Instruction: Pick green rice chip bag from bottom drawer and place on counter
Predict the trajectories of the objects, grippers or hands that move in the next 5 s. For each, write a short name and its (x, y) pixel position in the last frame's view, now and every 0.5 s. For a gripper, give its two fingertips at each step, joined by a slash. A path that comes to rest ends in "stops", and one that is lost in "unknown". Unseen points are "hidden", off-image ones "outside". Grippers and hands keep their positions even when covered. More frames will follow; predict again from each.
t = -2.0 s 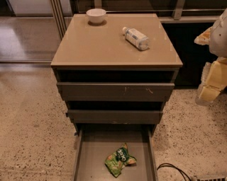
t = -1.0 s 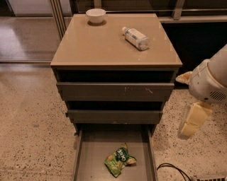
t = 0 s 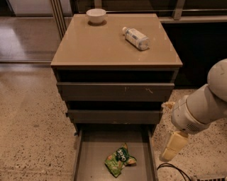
robot gripper with yellow fingers: (163, 159)/(162, 105) (144, 172)/(148, 123) (131, 171)/(139, 127) (128, 170)/(138, 128) (121, 167)/(135, 132) (117, 168)/(130, 137) (116, 169)/(128, 139) (112, 173)/(125, 146) (109, 180)/(121, 155) stops

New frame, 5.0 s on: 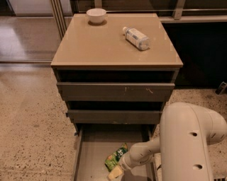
robot gripper with yellow fingers: (109, 179)/(121, 156) (111, 174)/(123, 154) (113, 170)/(124, 151) (114, 169)/(124, 151) (115, 168)/(125, 150) (115, 165)/(124, 149) (116, 163)/(123, 151) (118, 162)/(121, 155) (119, 160)/(121, 157) stops

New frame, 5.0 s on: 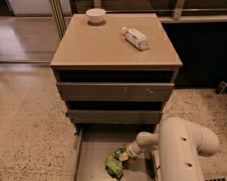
green rice chip bag: (118, 162) (118, 161) (118, 159) (117, 158) (114, 151) (112, 142) (111, 135) (110, 128) (109, 118) (108, 106) (108, 97)
robot gripper with yellow fingers: (120, 159)/(122, 156) (121, 156)/(123, 153) (122, 152)/(124, 150) (120, 151)/(122, 148) (118, 143)/(120, 140) (117, 134)/(119, 131) (116, 126)/(118, 123) (116, 119)/(117, 116) (115, 107)/(117, 104) (115, 94)/(117, 91) (116, 85)/(117, 81)

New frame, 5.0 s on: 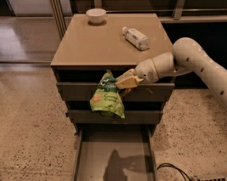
green rice chip bag: (108, 97) (108, 85) (105, 68) (99, 51) (92, 34) (91, 33) (90, 44) (89, 53) (89, 53) (89, 54) (89, 57)
robot gripper with yellow fingers: (116, 85)/(117, 81) (115, 73)/(117, 69) (112, 54)/(113, 50) (105, 36)/(107, 33) (99, 21)/(101, 17) (97, 21)/(99, 18) (94, 34)/(96, 31) (94, 45)/(96, 42) (94, 45)/(96, 42) (94, 46)/(97, 41) (92, 48)/(98, 40)

